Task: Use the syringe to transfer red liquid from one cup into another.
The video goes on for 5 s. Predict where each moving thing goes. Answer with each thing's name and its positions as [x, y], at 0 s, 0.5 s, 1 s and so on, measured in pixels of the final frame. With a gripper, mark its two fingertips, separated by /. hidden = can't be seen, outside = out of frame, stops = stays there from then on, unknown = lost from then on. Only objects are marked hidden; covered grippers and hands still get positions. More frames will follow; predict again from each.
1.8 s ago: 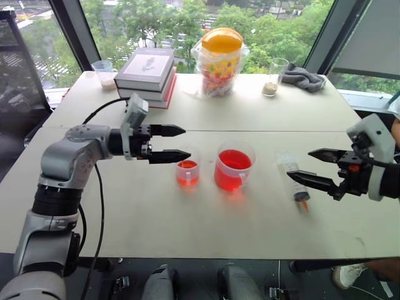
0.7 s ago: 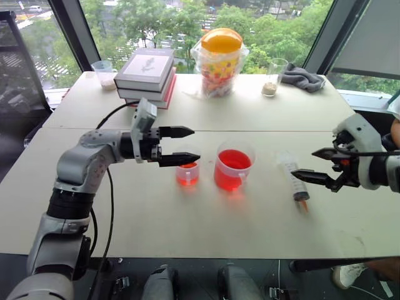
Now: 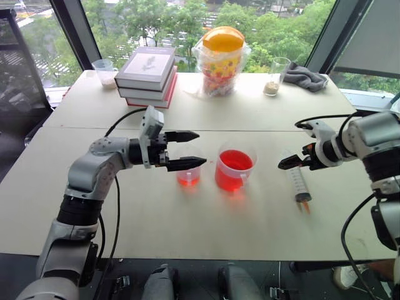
clear syringe with orange tip: [297, 179] [301, 179] [298, 128] [264, 84] [237, 139] [236, 140] [235, 141] [235, 140] [237, 138] [238, 137] [239, 133]
left gripper: [207, 160]/[200, 136] [208, 161]/[199, 136] [202, 152]/[195, 127] [200, 137]/[195, 112] [213, 129]/[209, 104] [230, 135]/[227, 108] [244, 132]/[242, 112] [249, 120]/[248, 114] [250, 112]/[249, 109] [251, 108]/[250, 106] [251, 110]/[249, 100]
right gripper: [278, 166]/[292, 161] [284, 170]/[292, 163] [283, 122]/[293, 119] [252, 76]/[276, 70] [225, 133]/[245, 126] [226, 135]/[245, 127] [224, 136]/[243, 128] [222, 133]/[242, 127] [224, 132]/[245, 126] stops

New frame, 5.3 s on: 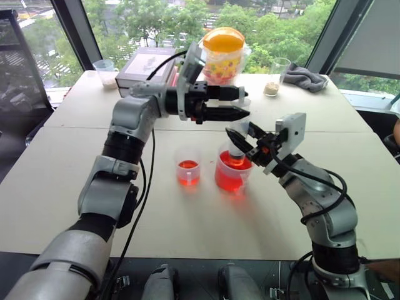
clear syringe with orange tip: [239, 130] [235, 122] [221, 89] [191, 124] [193, 129] [196, 129] [191, 128] [186, 126] [184, 127] [192, 108] [231, 106]
left gripper: [250, 113]/[248, 94] [217, 118]/[211, 93] [184, 109]/[175, 87] [179, 102]/[168, 79] [192, 93]/[185, 73] [202, 92]/[201, 89] [197, 91]/[196, 88] [193, 92]/[192, 89] [191, 94]/[189, 91] [179, 110]/[174, 96] [178, 129]/[172, 107]
right gripper: [226, 128]/[246, 121] [220, 121]/[242, 113] [204, 92]/[228, 82] [178, 124]/[196, 115] [180, 129]/[198, 120] [184, 127]/[202, 119] [177, 126]/[195, 118] [173, 122]/[191, 113] [171, 122]/[189, 114] [179, 102]/[198, 95] [219, 97]/[235, 93]

